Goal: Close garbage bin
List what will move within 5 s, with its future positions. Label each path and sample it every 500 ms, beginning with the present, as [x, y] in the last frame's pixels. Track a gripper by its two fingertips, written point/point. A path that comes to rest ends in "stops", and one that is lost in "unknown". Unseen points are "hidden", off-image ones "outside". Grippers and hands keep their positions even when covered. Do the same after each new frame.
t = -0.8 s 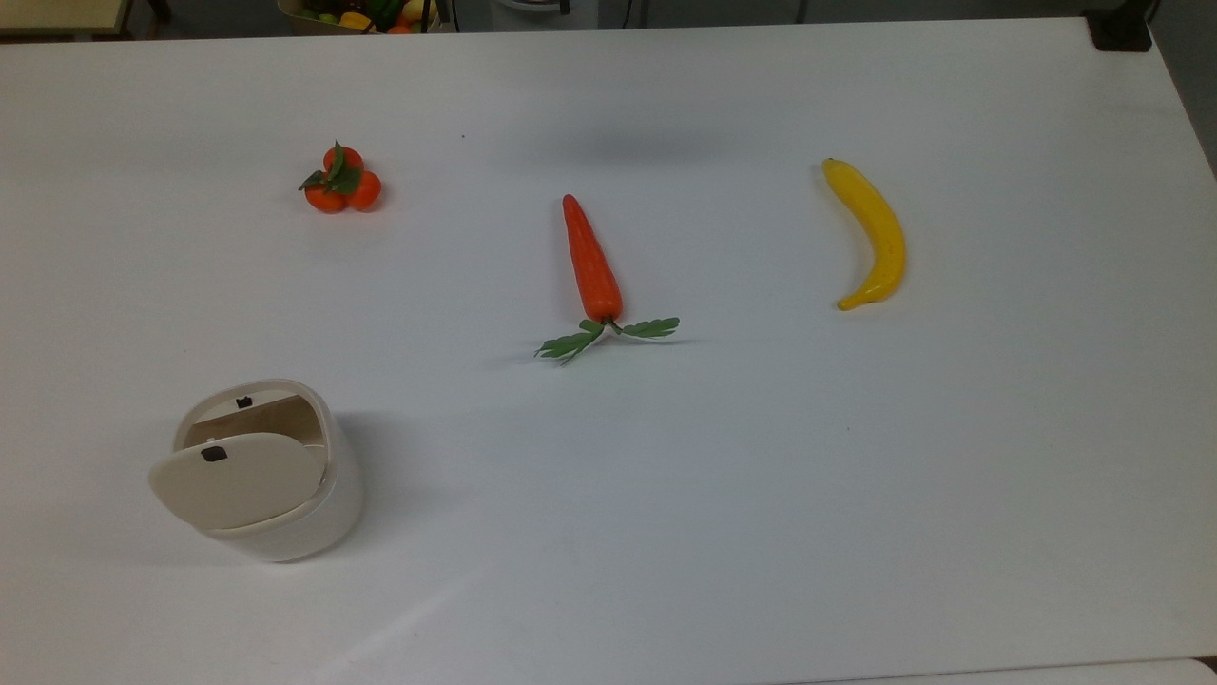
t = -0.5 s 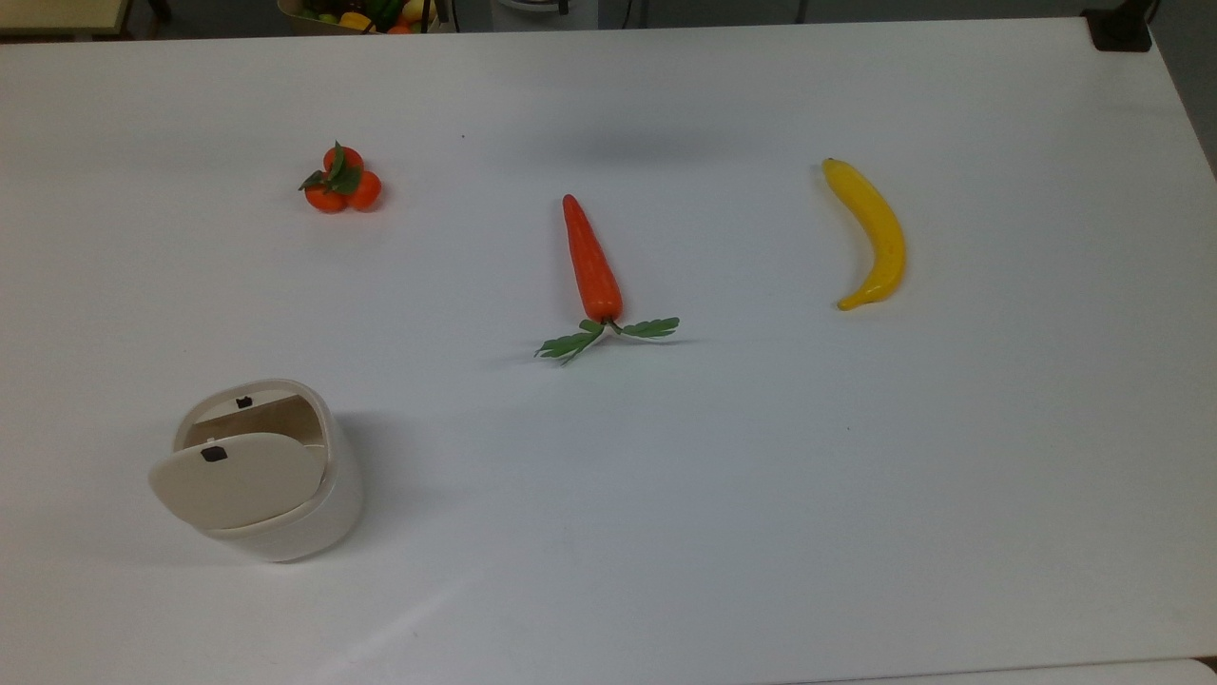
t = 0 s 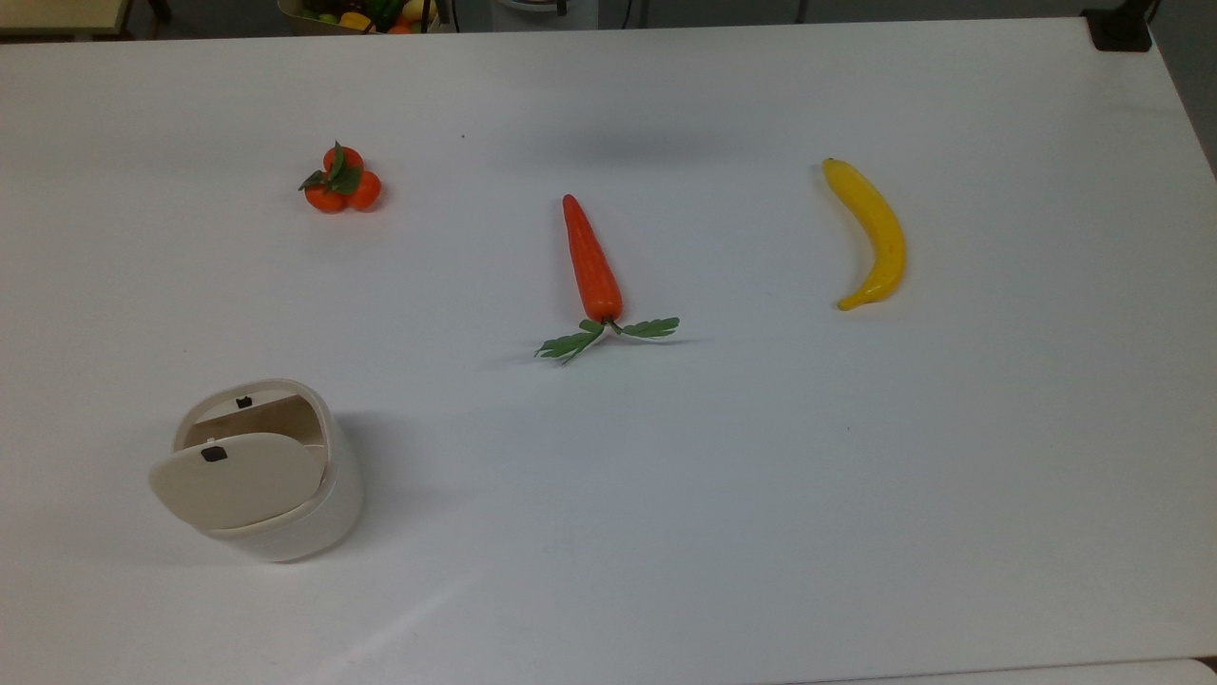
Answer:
gripper: [450, 18]/[557, 12] [496, 29]/[519, 28] [507, 30]/[507, 30] [491, 60]/[491, 60] [428, 150]/[429, 150] [338, 250]/[338, 250] [273, 354]/[274, 354] [263, 424]/[264, 424] [254, 460]/[255, 460] [242, 464]/[243, 464] [232, 444]/[233, 444]

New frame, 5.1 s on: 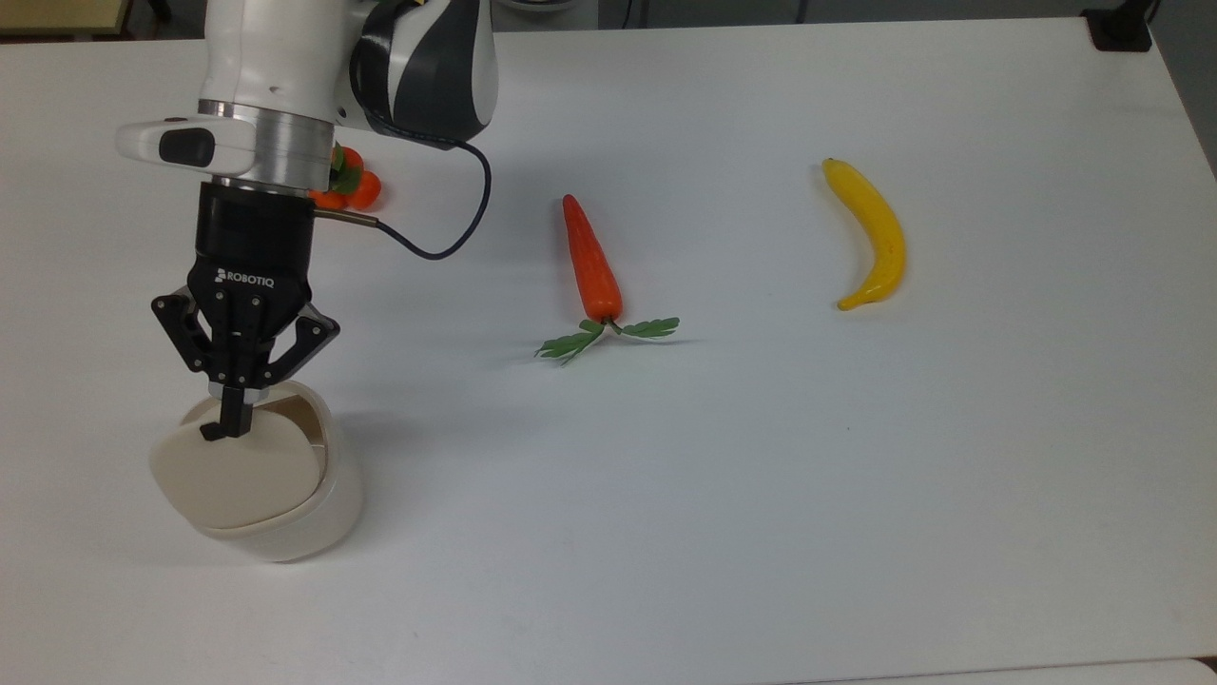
gripper: [231, 437]/[231, 437] [235, 407]/[235, 408] [243, 396]/[244, 396] [235, 400]/[235, 400] [230, 407]/[231, 407] [231, 410]/[231, 410] [196, 395]/[197, 395] [223, 303]/[227, 304] [288, 122]/[356, 134] outside outside

